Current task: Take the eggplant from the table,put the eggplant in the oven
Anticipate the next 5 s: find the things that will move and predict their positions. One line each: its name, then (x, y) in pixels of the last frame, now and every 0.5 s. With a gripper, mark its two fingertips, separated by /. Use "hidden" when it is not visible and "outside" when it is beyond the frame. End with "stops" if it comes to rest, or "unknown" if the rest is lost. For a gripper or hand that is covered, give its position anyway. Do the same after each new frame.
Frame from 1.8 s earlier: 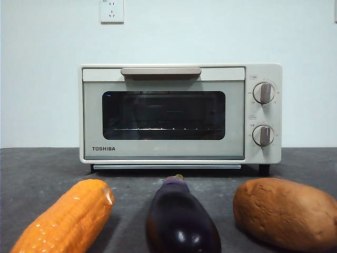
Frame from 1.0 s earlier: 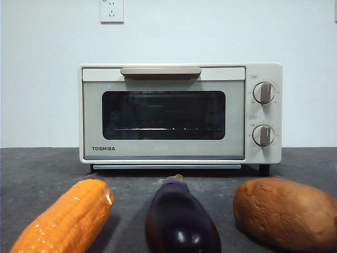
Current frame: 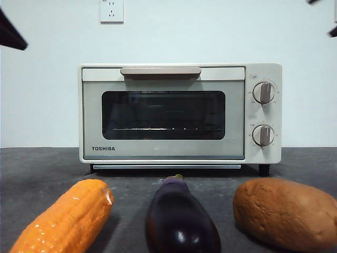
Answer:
purple eggplant: (180, 219) (180, 219) (180, 219) (180, 220) (261, 73) hidden hidden hidden hidden (204, 59) (177, 105)
oven door with glass window: (164, 113) (164, 113) (164, 113) (164, 113) (164, 113) (164, 113) (163, 113) (161, 158) (160, 170) stops
left gripper: (24, 49)/(27, 45) (49, 46)/(52, 43) (51, 46)/(54, 43) (51, 47)/(54, 43) (69, 42)/(72, 38) (129, 58)/(132, 56) (148, 69)/(151, 67) (150, 77)/(155, 75) (117, 71)/(122, 69) (12, 120)/(17, 116) (17, 117)/(23, 113)
right gripper: (309, 2)/(330, 35) (238, 8)/(267, 55) (173, 122)/(222, 136) (140, 212)/(193, 208) (182, 94)/(215, 87) outside outside outside outside (173, 63)/(181, 51) (158, 115)/(162, 104)

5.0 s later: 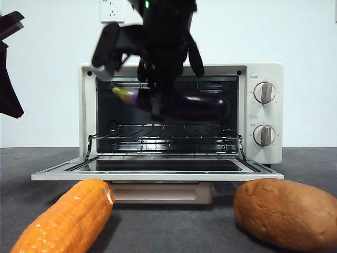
purple eggplant: (177, 104) (180, 119) (183, 120) (183, 121) (183, 121) (183, 121) (183, 120) (184, 117) (180, 112) (181, 115) (181, 115)
oven door with glass window: (160, 170) (160, 170) (160, 170) (160, 170) (160, 170) (160, 170) (160, 169) (161, 158) (164, 119) (165, 113) (165, 113)
left gripper: (17, 117)/(23, 113) (18, 116)/(24, 112) (18, 116)/(23, 112) (28, 142)/(33, 139) (35, 199)/(41, 195) (42, 197)/(47, 192) (48, 193)/(52, 188) (55, 178)/(59, 173) (77, 118)/(80, 115) (78, 60)/(81, 57) (53, 46)/(56, 42)
right gripper: (157, 115)/(162, 103) (161, 127)/(164, 117) (160, 130)/(165, 114) (157, 105)/(162, 93) outside outside outside outside outside (305, 32)/(311, 35) (299, 73)/(304, 77)

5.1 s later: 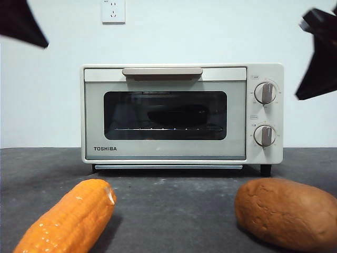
left gripper: (45, 47)/(48, 44) (25, 87)/(28, 83) outside outside outside outside outside outside outside outside outside
right gripper: (296, 95)/(300, 99) (318, 94)/(320, 99) (318, 94)/(320, 99) (318, 94)/(320, 99) (318, 94)/(321, 99) outside outside outside outside outside outside

